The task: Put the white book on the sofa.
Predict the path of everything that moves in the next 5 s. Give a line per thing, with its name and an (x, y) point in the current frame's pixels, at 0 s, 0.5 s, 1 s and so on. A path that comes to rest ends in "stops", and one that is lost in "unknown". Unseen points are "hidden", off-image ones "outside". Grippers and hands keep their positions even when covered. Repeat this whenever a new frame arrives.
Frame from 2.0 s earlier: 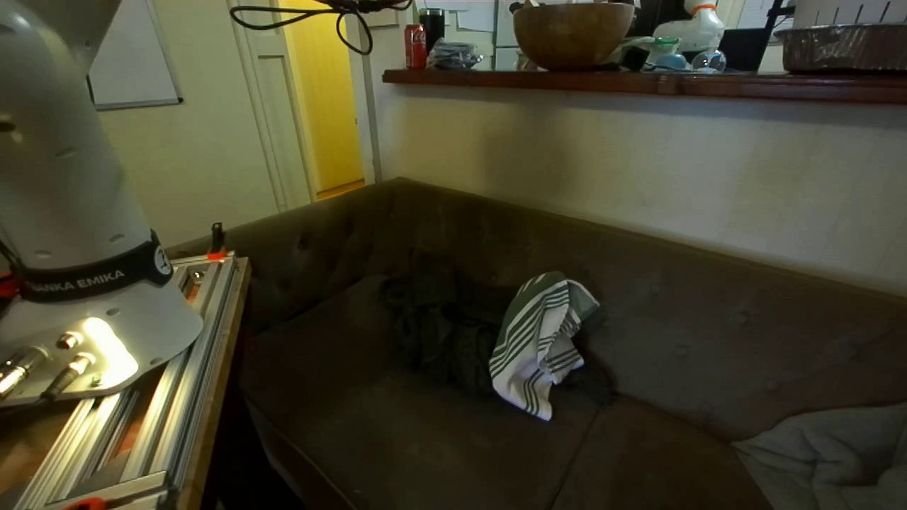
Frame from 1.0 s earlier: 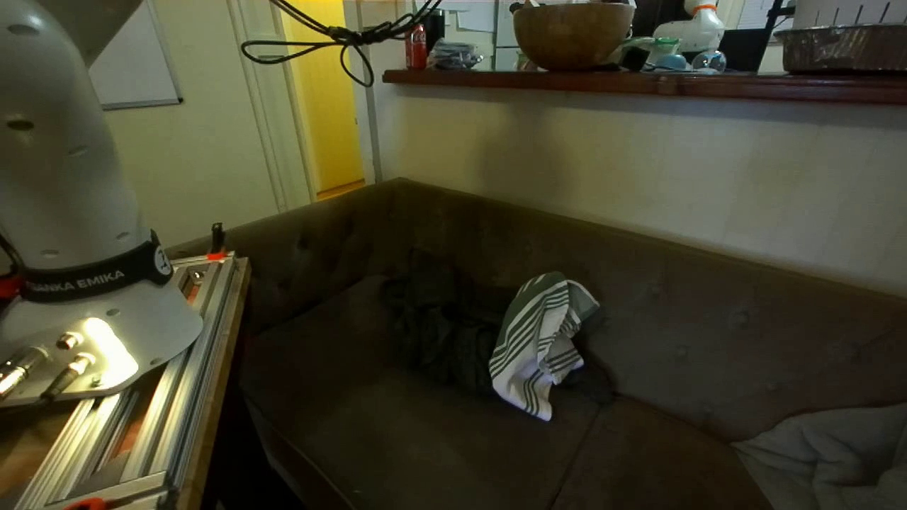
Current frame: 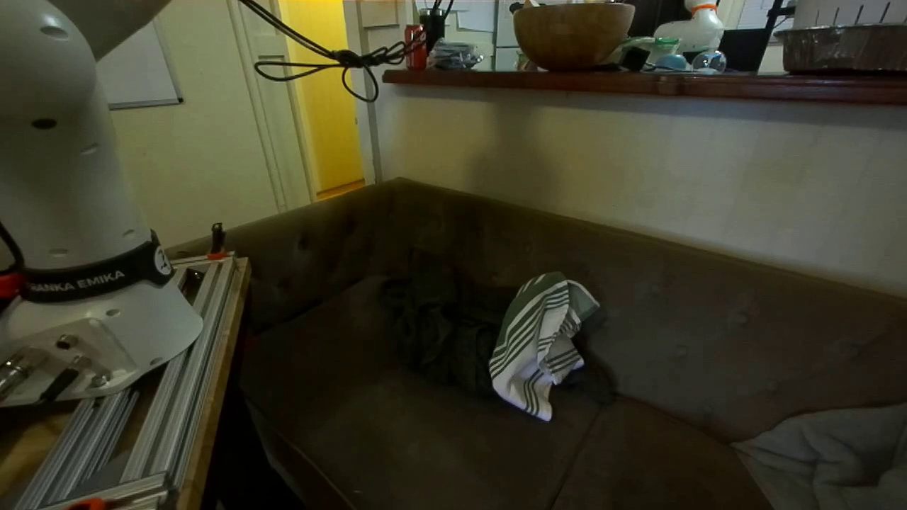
green plastic lid: (641, 42) (641, 42) (641, 42) (641, 42) (641, 42) (641, 40) (643, 33) (647, 21) (654, 17) (660, 14) (663, 13)

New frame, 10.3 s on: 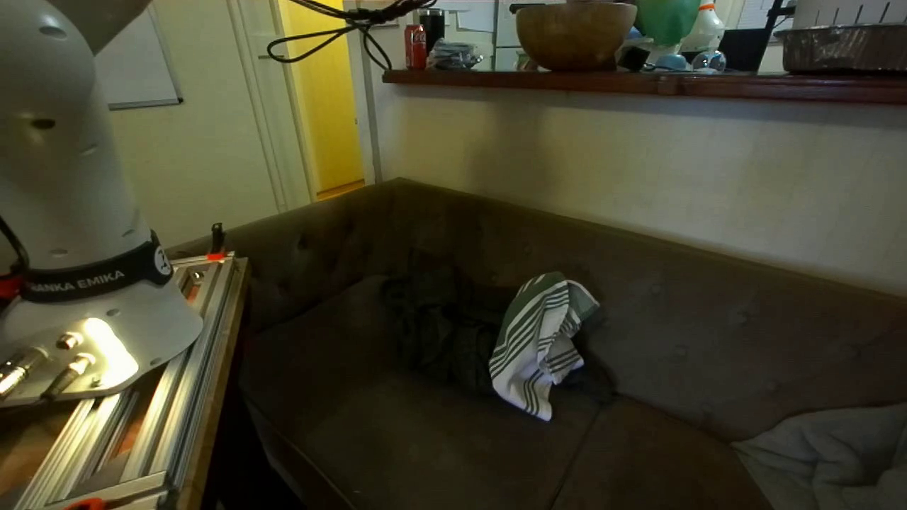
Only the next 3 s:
white book: hidden hidden hidden (522, 1) (518, 2) (529, 8) (550, 17)

